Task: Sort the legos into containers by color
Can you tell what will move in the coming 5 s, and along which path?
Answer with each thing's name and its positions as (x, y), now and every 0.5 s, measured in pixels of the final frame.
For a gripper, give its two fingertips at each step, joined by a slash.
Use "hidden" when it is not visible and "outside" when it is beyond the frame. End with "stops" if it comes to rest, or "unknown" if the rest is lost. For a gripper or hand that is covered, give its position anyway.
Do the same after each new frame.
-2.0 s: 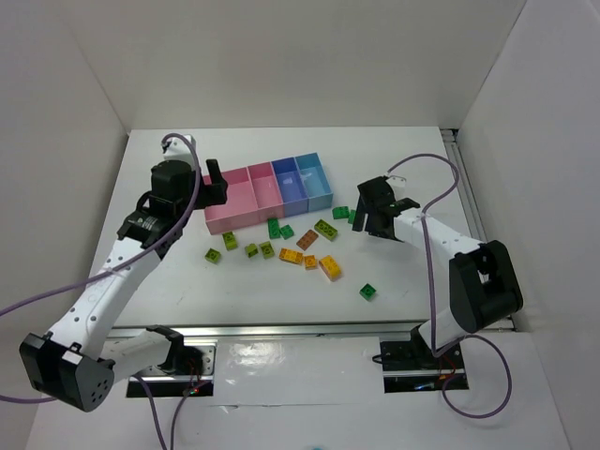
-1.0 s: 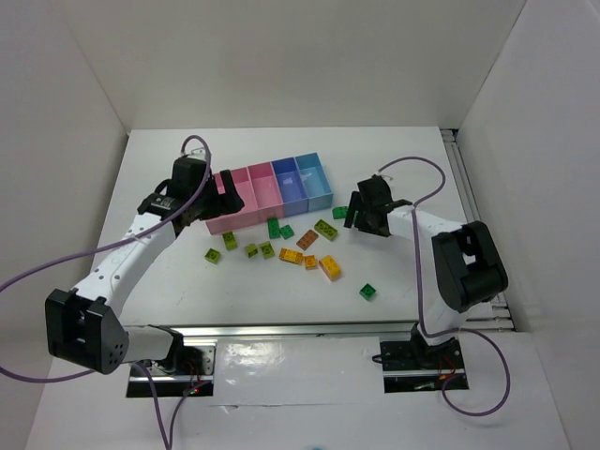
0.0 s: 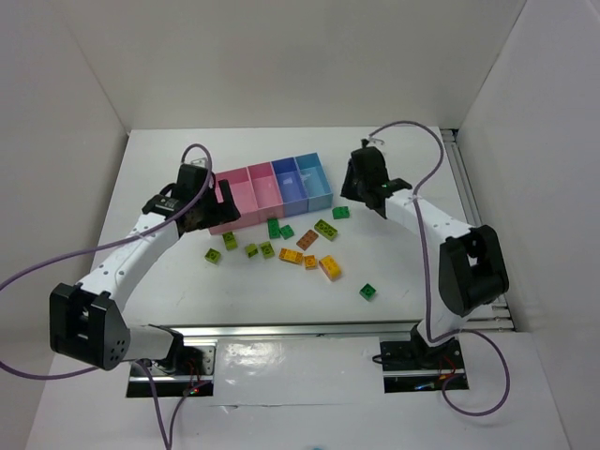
medium green brick: (340, 213) (340, 213) (340, 213) (340, 213) (341, 214) (343, 223) (342, 226) (342, 224) (341, 215) (340, 211) hidden
robot's left gripper: (205, 222)/(234, 215) (185, 230)/(212, 217) (186, 235)/(213, 221) (189, 232)/(216, 219) (190, 231)/(216, 218) (193, 232)/(219, 219) (195, 231)/(221, 219) (197, 231)/(223, 219) (202, 233)/(229, 222) stops
robot's right gripper: (344, 189)/(351, 190) (287, 172)/(294, 171) (309, 186)/(326, 186) (335, 211)/(360, 213) (331, 209)/(353, 210) (339, 221)/(351, 222) (344, 223)/(358, 224) (345, 235)/(368, 235) (342, 221)/(365, 221) (334, 211)/(354, 208) (339, 213)/(348, 211)

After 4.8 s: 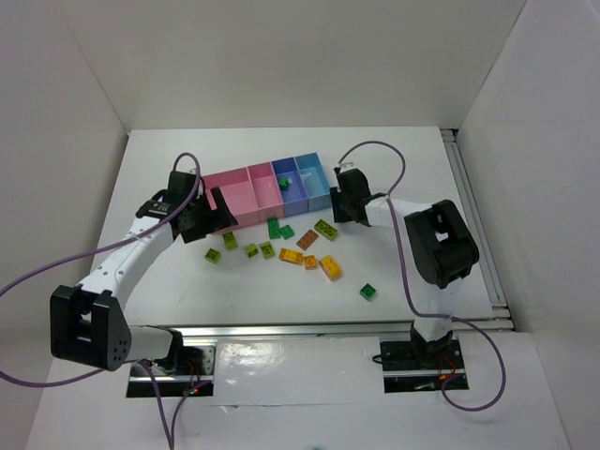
square lime brick: (213, 255) (213, 255) (213, 255) (213, 255) (214, 253) (217, 204) (232, 190) hidden hidden (231, 189) hidden
medium lime brick: (230, 241) (230, 241) (230, 241) (230, 241) (230, 241) (230, 241) (230, 241) (230, 241) (230, 240) (230, 224) (229, 206)
robot's left gripper: (206, 235)/(232, 224) (199, 240)/(225, 229) (187, 252)/(214, 243) (196, 261)/(219, 252) (208, 256)/(218, 252) (210, 204)/(219, 199) (212, 202)/(237, 192) (215, 250)/(238, 240) (224, 244)/(234, 240) (223, 231)/(229, 229) (220, 196)/(226, 193)
robot's right gripper: (337, 215)/(346, 213) (319, 188)/(329, 186) (287, 176)/(305, 174) (290, 174)/(310, 171) (298, 185)/(319, 182) (314, 186)/(336, 184) (324, 201)/(346, 200) (324, 207)/(345, 205) (324, 207)/(346, 206) (326, 224)/(348, 221) (324, 239)/(344, 233)

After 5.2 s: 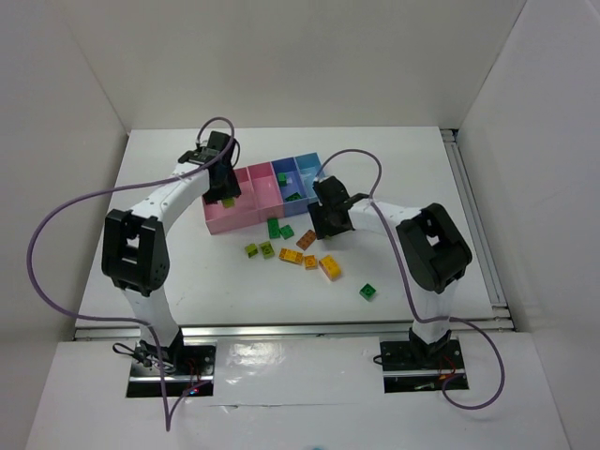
medium lime brick: (228, 200) (234, 209) (234, 209) (236, 210) (237, 211) hidden hidden hidden (237, 211) stops
long lime brick: (325, 229) hidden (230, 173) (223, 197) (217, 195) hidden (215, 195) stops
small lime brick: (251, 250) (251, 250) (251, 250) (251, 250) (251, 250) (251, 250) (249, 251) (239, 236) (224, 200) (235, 204) (235, 204)
robot's left gripper: (216, 201)/(232, 196) (206, 191)/(233, 180) (170, 218)/(197, 202) (166, 223)/(191, 207) (213, 241)/(236, 232) (238, 255)/(257, 242) (242, 253)/(251, 247) (229, 226)/(237, 221) (211, 196)/(219, 189) (211, 192)/(232, 179) (204, 182)/(226, 167)
robot's right gripper: (321, 235)/(338, 229) (319, 223)/(329, 220) (232, 181)/(242, 177) (219, 189)/(237, 181) (294, 179)/(320, 175) (305, 191)/(331, 187) (305, 192)/(331, 188) (301, 203)/(326, 198) (264, 245)/(286, 236) (255, 251)/(273, 243) (259, 251)/(267, 247)

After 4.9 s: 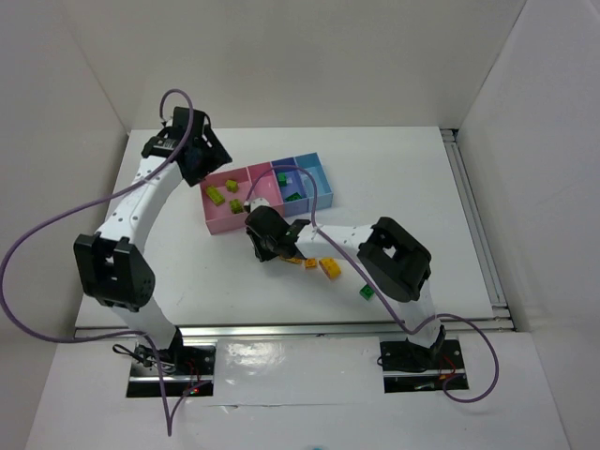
small green brick: hidden (287, 232) (287, 232) (287, 232) (287, 232) hidden hidden hidden hidden (280, 174) (280, 174)
robot's left gripper: (205, 178)/(227, 162) (181, 227)/(202, 210) (170, 235)/(191, 216) (182, 230)/(203, 215) (217, 233)/(241, 225) (212, 228)/(235, 219) (211, 228)/(235, 220) (214, 231)/(237, 223) (209, 228)/(233, 219) stops
robot's right gripper: (260, 253)/(266, 250) (236, 208)/(245, 204) (223, 185)/(236, 180) (261, 192)/(275, 188) (291, 224)/(311, 219) (283, 234)/(301, 227) (291, 230)/(299, 226) (290, 186)/(300, 184) (286, 196)/(304, 191) (273, 234)/(296, 228) (263, 233)/(278, 229)

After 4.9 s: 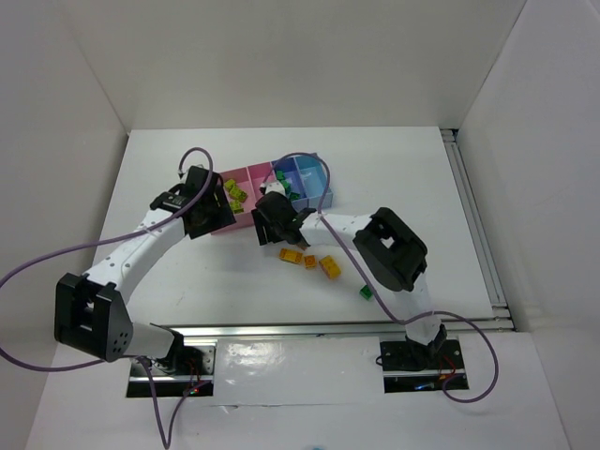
square green brick: (367, 292) (367, 292) (367, 292) (367, 292) (367, 292) (367, 292) hidden hidden (291, 184) stops
robot's right gripper: (263, 236)/(281, 230) (274, 235)/(283, 232) (285, 191)/(295, 190) (301, 194)/(319, 192) (348, 265)/(376, 270) (356, 281)/(379, 293) (363, 285)/(373, 290) (313, 198)/(324, 199) (279, 160)/(301, 161) (316, 197)/(340, 198) (317, 258)/(340, 253)

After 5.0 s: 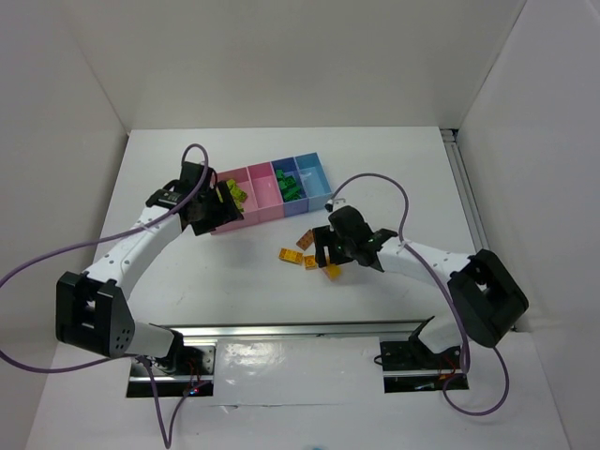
large yellow-orange brick: (330, 267) (321, 246) (315, 233) (264, 194) (264, 189) (269, 194) stops
robot's left gripper: (215, 228)/(238, 218) (216, 229)/(239, 219) (212, 233)/(236, 224) (198, 233)/(222, 222) (194, 232)/(217, 221) (200, 235)/(222, 224) (201, 235)/(223, 224) (202, 235)/(224, 225) (199, 236)/(221, 226) (203, 236)/(226, 226) (204, 234)/(226, 225)
robot's right gripper: (317, 259)/(339, 254) (324, 267)/(334, 265) (289, 205)/(300, 203) (256, 181)/(275, 177) (308, 241)/(334, 236) (303, 264)/(327, 258) (311, 259)/(316, 257) (277, 195)/(282, 194) (292, 217)/(301, 215) (308, 258)/(329, 256) (305, 248)/(320, 244)

